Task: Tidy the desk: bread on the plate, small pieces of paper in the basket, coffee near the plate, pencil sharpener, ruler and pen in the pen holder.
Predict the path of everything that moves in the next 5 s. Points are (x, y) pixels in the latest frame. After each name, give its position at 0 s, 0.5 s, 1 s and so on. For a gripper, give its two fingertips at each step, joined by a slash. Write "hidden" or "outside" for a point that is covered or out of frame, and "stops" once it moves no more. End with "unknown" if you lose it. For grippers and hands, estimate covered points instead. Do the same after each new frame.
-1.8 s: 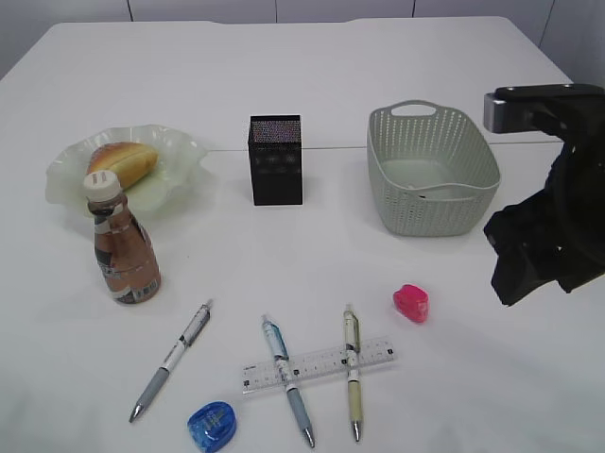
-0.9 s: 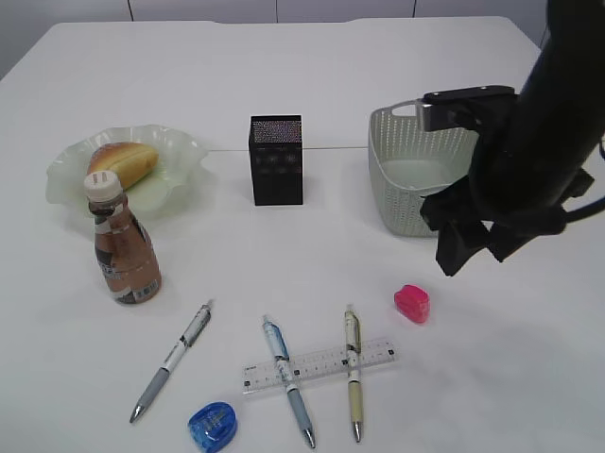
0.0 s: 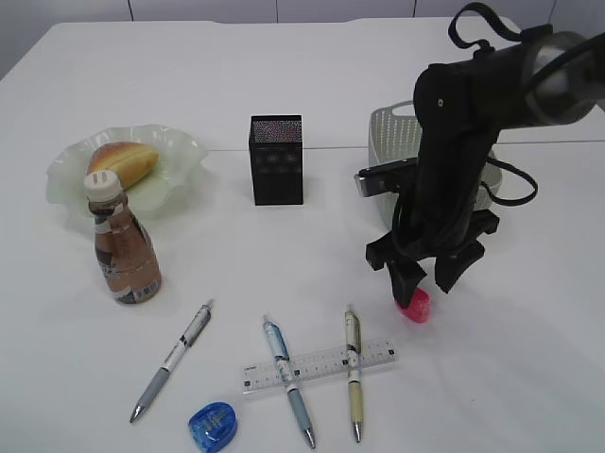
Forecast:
pink pencil sharpener: (411, 303) (413, 304) (413, 305) (412, 306) (381, 252) (321, 150) (299, 108) (294, 116) (290, 125) hidden hidden
robot's right gripper: (403, 301)/(437, 288) (399, 300)/(433, 287) (401, 307)/(431, 295) (401, 306)/(416, 301) (371, 246)/(385, 243) (312, 136)/(326, 137) (293, 102)/(306, 104) (284, 114)/(297, 117) (283, 118)/(296, 122) (276, 120)/(296, 127) (288, 118)/(311, 122)

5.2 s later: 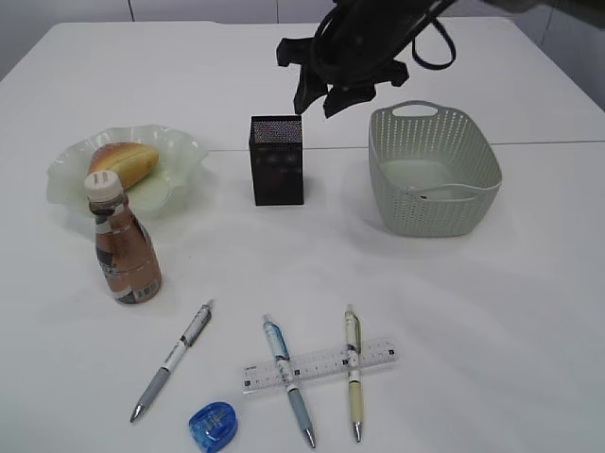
robot's right gripper: (301, 106)/(325, 109) (322, 144)/(350, 142) (264, 255)/(293, 239) (186, 321)/(220, 296) (185, 372)/(226, 340) (191, 425)/(234, 390) (190, 451)/(233, 416) (187, 451)/(232, 415) (182, 440)/(226, 405) (186, 447)/(230, 412) (186, 443)/(230, 408)

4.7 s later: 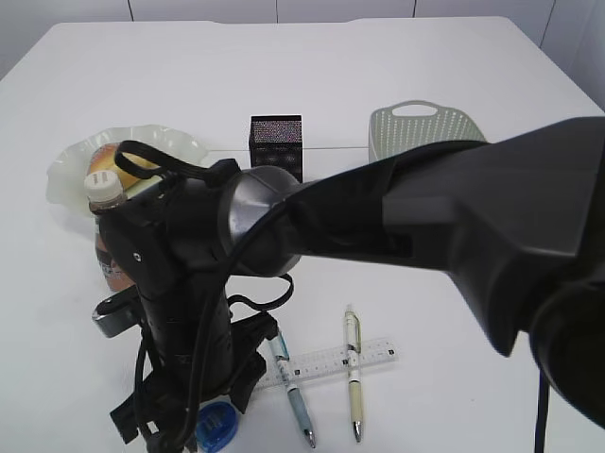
blue pencil sharpener: (212, 426) (214, 426) (215, 426) (201, 423) (200, 423) (200, 423) (201, 423) (206, 421) (199, 388) (200, 334) (248, 244)
robot's right gripper: (186, 445)/(229, 410) (188, 441)/(227, 410) (191, 439)/(224, 412) (166, 383)/(192, 364) (149, 373)/(196, 336) (166, 420)/(212, 381) (178, 440)/(222, 399) (181, 445)/(220, 410) (180, 440)/(213, 409) (179, 335)/(214, 313) (281, 197)/(312, 191)

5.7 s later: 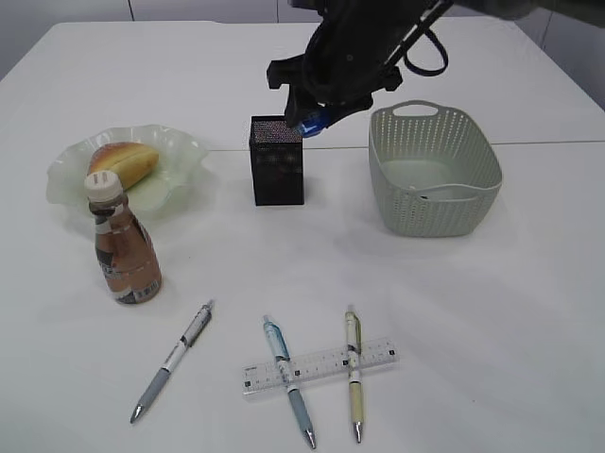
blue pencil sharpener: (312, 122) (296, 130) (286, 108) (284, 112) (281, 117) (280, 121) hidden hidden hidden hidden hidden
robot's right gripper: (293, 122)/(321, 121) (278, 127)/(304, 127) (273, 100)/(300, 100) (272, 96)/(298, 96) (270, 97)/(296, 98) (268, 109)/(294, 110) (267, 110)/(294, 111) (294, 126)/(325, 125) (310, 97)/(343, 96) (349, 184)/(385, 176) (383, 313)/(416, 289)

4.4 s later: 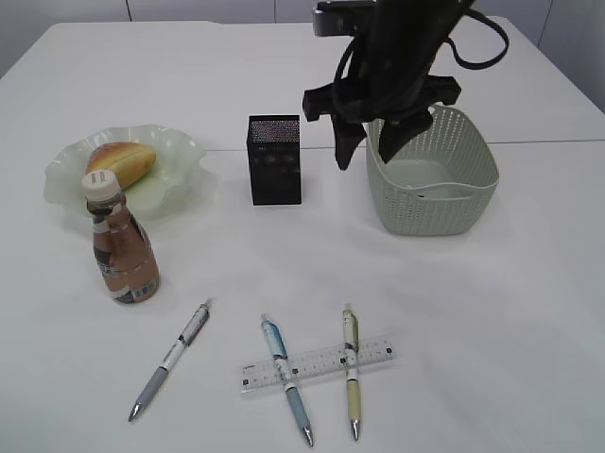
clear plastic ruler: (319, 365) (319, 365) (319, 365) (319, 365) (319, 365) (319, 365) (319, 365) (314, 357) (305, 326) (282, 219) (260, 113)
robot's right gripper: (342, 162)/(378, 157) (368, 276)/(404, 257) (388, 351)/(394, 314) (347, 354)/(339, 317) (324, 373)/(318, 336) (322, 383)/(316, 346) (322, 386)/(316, 350) (323, 380)/(319, 355) (302, 340)/(301, 316) (260, 160)/(269, 144) (247, 84)/(262, 73)

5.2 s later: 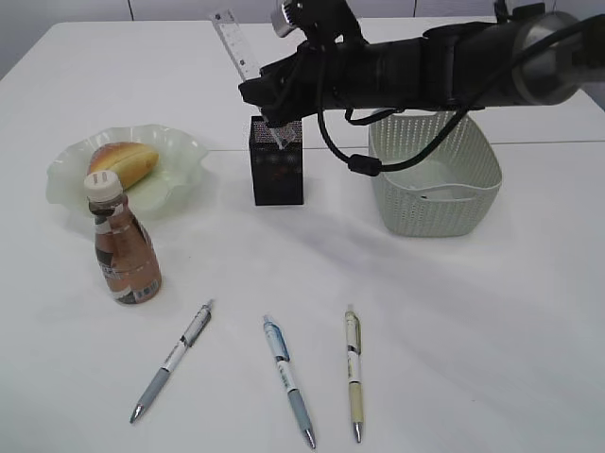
clear plastic ruler: (252, 79) (273, 57) (263, 66) (261, 92) (265, 120) (269, 146) stops
robot's right gripper: (248, 89)/(263, 77) (266, 69)/(279, 57) (256, 75)/(269, 65) (257, 99)/(270, 89) (256, 106)/(277, 89) (267, 59)/(294, 51) (309, 109)/(342, 103) (308, 155)/(349, 147) (288, 241)/(332, 230) (320, 277)/(363, 263) (326, 326)/(369, 315)

